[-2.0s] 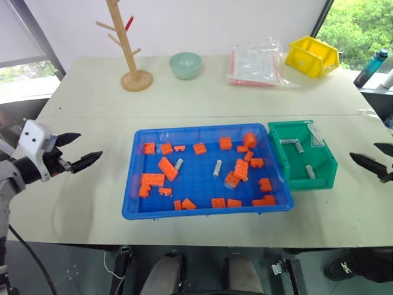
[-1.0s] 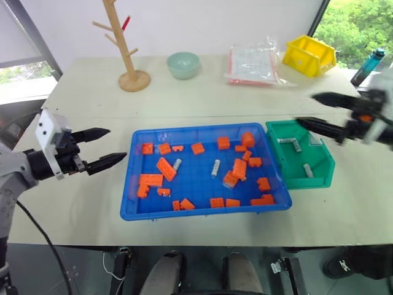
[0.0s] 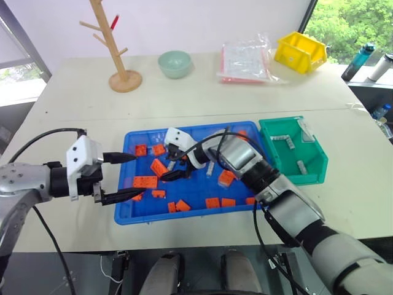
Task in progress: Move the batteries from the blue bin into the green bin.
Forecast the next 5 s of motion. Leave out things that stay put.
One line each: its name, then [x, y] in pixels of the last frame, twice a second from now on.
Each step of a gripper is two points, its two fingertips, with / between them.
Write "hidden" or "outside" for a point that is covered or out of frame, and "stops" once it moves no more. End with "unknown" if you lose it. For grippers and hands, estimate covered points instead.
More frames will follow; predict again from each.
gray battery-like block: [171, 165] [159, 170] [144, 176] [135, 179] hidden hidden [143, 187] [142, 186] [144, 179] [191, 163] [270, 156]
long orange brick: [160, 170] [152, 179] [146, 190] [142, 197] [143, 194] [144, 191] [142, 197] [142, 197] [142, 197] [145, 195] [149, 193]
long orange brick: [145, 182] [149, 191] [154, 202] [157, 209] [156, 209] [155, 210] [155, 210] [155, 210] [155, 210] [158, 209] [161, 207]
left gripper: [138, 158]/[147, 189] [124, 155]/[134, 185] [108, 151]/[119, 179] [99, 151]/[109, 179] [105, 149]/[116, 178] [113, 145]/[123, 174] [117, 142]/[127, 171] [117, 145]/[127, 174] [120, 146]/[128, 175] [134, 148]/[143, 177] [149, 150]/[159, 178]
right gripper: [166, 154]/[159, 179] [156, 156]/[149, 179] [144, 158]/[136, 179] [131, 164]/[129, 185] [130, 172]/[135, 188] [137, 173]/[150, 183] [147, 171]/[158, 177] [149, 183]/[147, 189] [148, 176]/[148, 183] [198, 155]/[192, 162] [285, 138]/[269, 144]

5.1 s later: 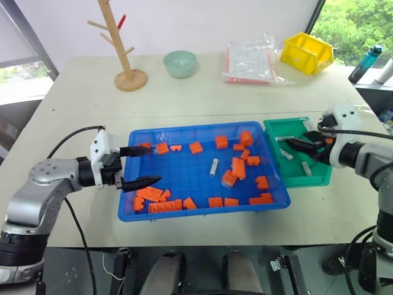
gray battery-like block: [286, 154] [287, 163] hidden hidden hidden hidden hidden hidden hidden hidden hidden
gray battery-like block: [214, 167] [215, 167] [214, 167] [212, 163] hidden hidden [295, 160] stops
left gripper: [152, 150]/[162, 178] [155, 146]/[165, 174] [161, 144]/[171, 173] [161, 143]/[172, 172] [166, 140]/[175, 169] [170, 139]/[178, 168] [167, 140]/[177, 168] [166, 138]/[176, 167] [166, 138]/[176, 166] [166, 135]/[176, 163] [165, 133]/[176, 163]
right gripper: [302, 134]/[284, 141] [236, 124]/[222, 147] [216, 157]/[208, 181] [212, 154]/[206, 171] [251, 124]/[240, 144] [284, 127]/[268, 155] [245, 154]/[236, 182] [235, 149]/[225, 175] [241, 157]/[233, 185] [241, 159]/[235, 187] [244, 167]/[243, 193]

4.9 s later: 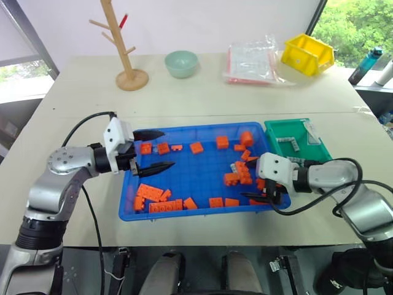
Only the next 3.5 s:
gray battery-like block: [236, 170] [240, 173] [239, 170] [238, 169] [234, 168] [227, 168] [253, 159] [285, 148]
left gripper: [165, 133]/[176, 163] [165, 133]/[176, 162] [166, 129]/[177, 159] [166, 128]/[177, 157] [172, 141]/[178, 173] [173, 142]/[179, 175] [170, 140]/[176, 172] [167, 138]/[172, 169]
right gripper: [245, 163]/[239, 193] [242, 182]/[258, 195] [240, 167]/[255, 192] [228, 154]/[237, 176] [225, 155]/[245, 177] [222, 160]/[234, 175] [254, 149]/[256, 166] [294, 134]/[285, 154]

